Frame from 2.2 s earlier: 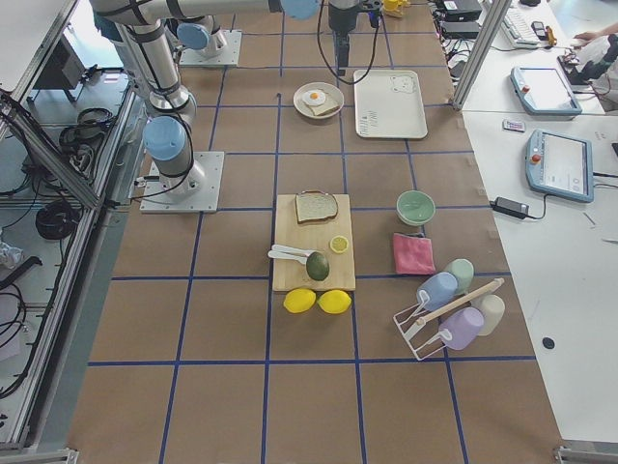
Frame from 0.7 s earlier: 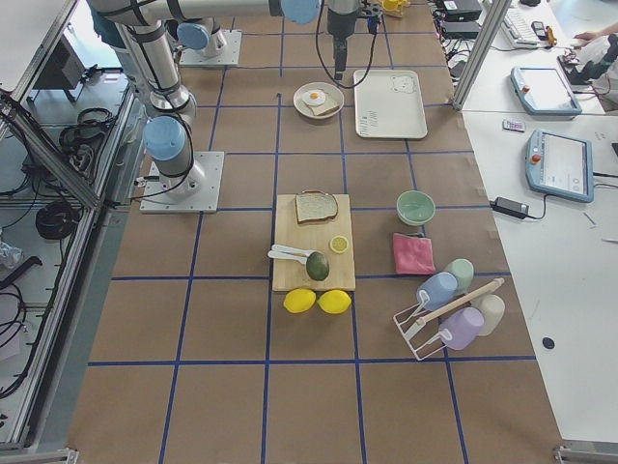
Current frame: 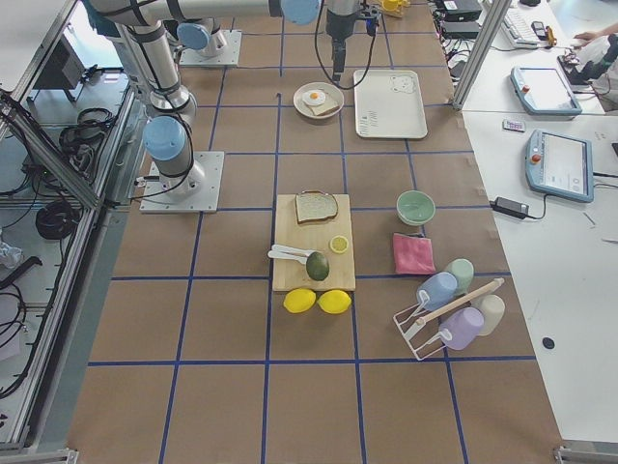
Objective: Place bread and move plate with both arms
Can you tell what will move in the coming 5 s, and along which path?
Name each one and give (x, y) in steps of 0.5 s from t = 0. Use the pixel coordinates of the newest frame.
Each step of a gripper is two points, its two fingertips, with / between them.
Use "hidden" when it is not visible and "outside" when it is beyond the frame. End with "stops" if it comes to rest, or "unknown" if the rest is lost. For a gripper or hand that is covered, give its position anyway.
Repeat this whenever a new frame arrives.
left gripper: (337, 82)/(337, 75) (334, 103)/(335, 96) (331, 124)/(332, 116) (326, 148)/(327, 140) (313, 185)/(314, 177) (314, 193)/(315, 184) (315, 200)/(316, 191) (316, 208)/(317, 198) stops

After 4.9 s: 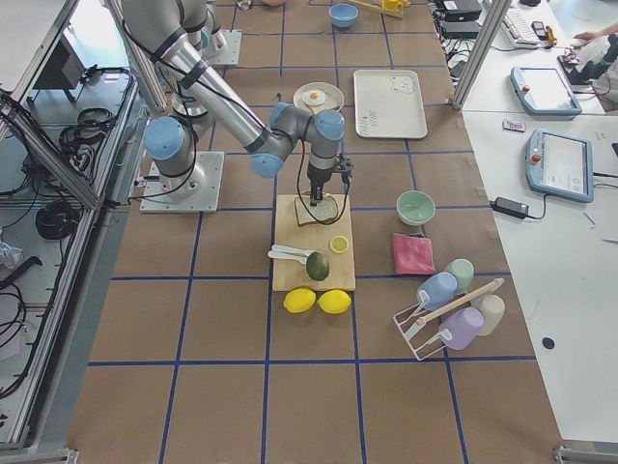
bread slice with brown crust: (316, 210) (317, 212) (318, 214) (319, 213) (324, 203) (328, 192) (333, 178) (336, 156) (328, 124) (320, 92) (320, 93)
left gripper: (314, 205)/(315, 201) (315, 204)/(316, 200) (316, 203)/(317, 199) (318, 200)/(319, 196) (322, 188)/(323, 185) (326, 177)/(327, 173) (331, 163)/(332, 159) (334, 140)/(334, 136) (325, 108)/(325, 104) (317, 76)/(317, 73) (318, 78)/(318, 75)

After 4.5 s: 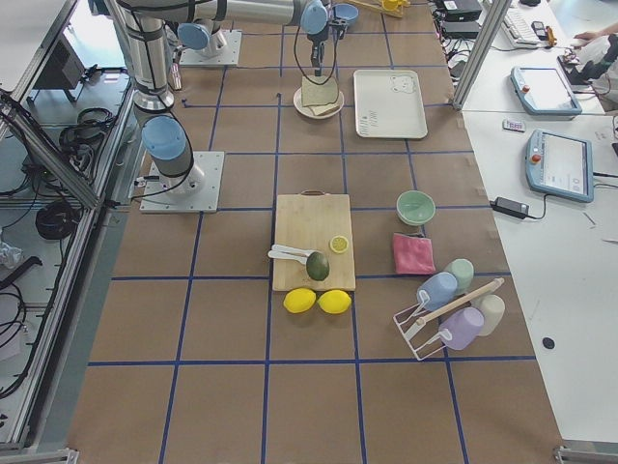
left gripper: (317, 76)/(317, 73) (318, 78)/(318, 75) (319, 79)/(319, 77) (319, 81)/(319, 78) (317, 82)/(317, 80) (320, 82)/(320, 78) (327, 79)/(327, 74) (338, 77)/(338, 71) (353, 74)/(353, 68) (351, 73)/(351, 68) (347, 73)/(347, 68)
right gripper: outside outside outside outside outside outside outside outside (319, 38)/(323, 37) (317, 52)/(321, 52) (316, 69)/(319, 70)

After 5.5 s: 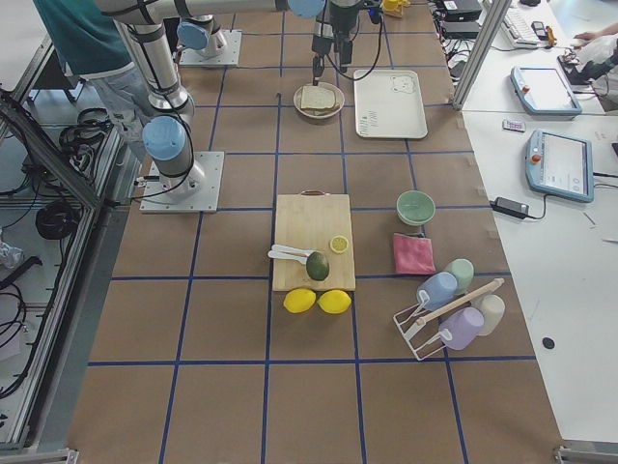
bread slice with brown crust: (318, 98) (336, 84) (355, 72) (369, 78) (382, 85) (393, 90) stops
round cream plate: (319, 101) (337, 88) (355, 76) (370, 82) (385, 89) (397, 94) stops
bread slice with fried egg: (320, 102) (338, 88) (356, 76) (371, 83) (386, 89) (397, 95) stops
right gripper: (315, 84)/(318, 87) (328, 73)/(331, 76) (341, 63)/(344, 66) (356, 68)/(359, 71) (370, 73)/(373, 76) (379, 74)/(384, 77) (373, 63)/(383, 67) outside outside outside outside

